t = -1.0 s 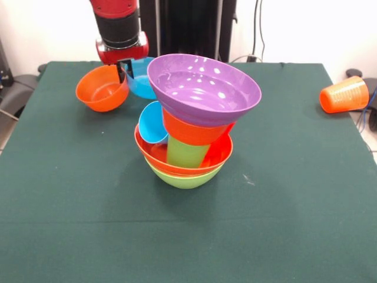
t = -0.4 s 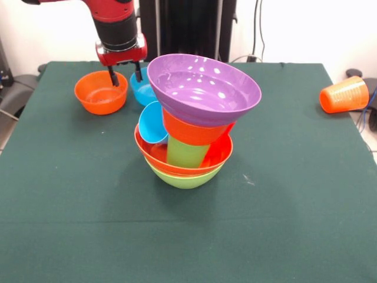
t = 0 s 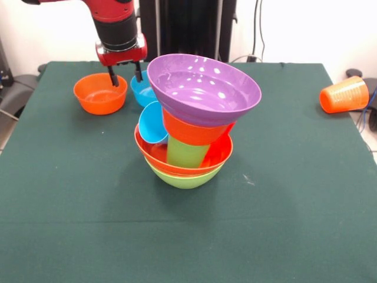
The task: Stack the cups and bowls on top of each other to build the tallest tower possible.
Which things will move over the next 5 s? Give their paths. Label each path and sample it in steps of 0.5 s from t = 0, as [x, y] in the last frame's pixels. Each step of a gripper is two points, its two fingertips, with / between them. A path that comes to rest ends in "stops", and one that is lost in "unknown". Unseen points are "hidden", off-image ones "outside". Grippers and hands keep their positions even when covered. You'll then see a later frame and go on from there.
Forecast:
gripper: [139, 82]/[122, 85] [138, 82]/[120, 85] [129, 82]/[111, 85] [115, 81]/[96, 84] [104, 84]/[85, 88] [100, 89]/[81, 94] [102, 94]/[83, 98] [104, 94]/[85, 99] stops

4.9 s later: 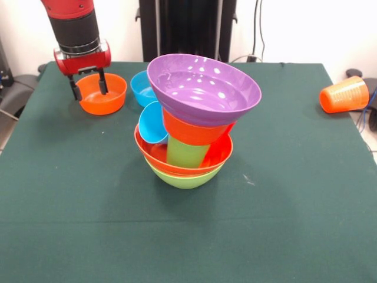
small orange bowl: [100, 94] [100, 94] [100, 94] [100, 94] [97, 96] [100, 95] [99, 95] [98, 96] [103, 94] [105, 93] [65, 73]
gripper: [105, 94]/[86, 99] [103, 95]/[85, 99] [100, 96]/[82, 103] [102, 99]/[88, 108] [113, 104]/[99, 113] [116, 110]/[103, 119] [112, 110]/[99, 120] [108, 110]/[99, 117] [101, 111]/[100, 111] [96, 107]/[96, 107] [48, 82]/[48, 82]

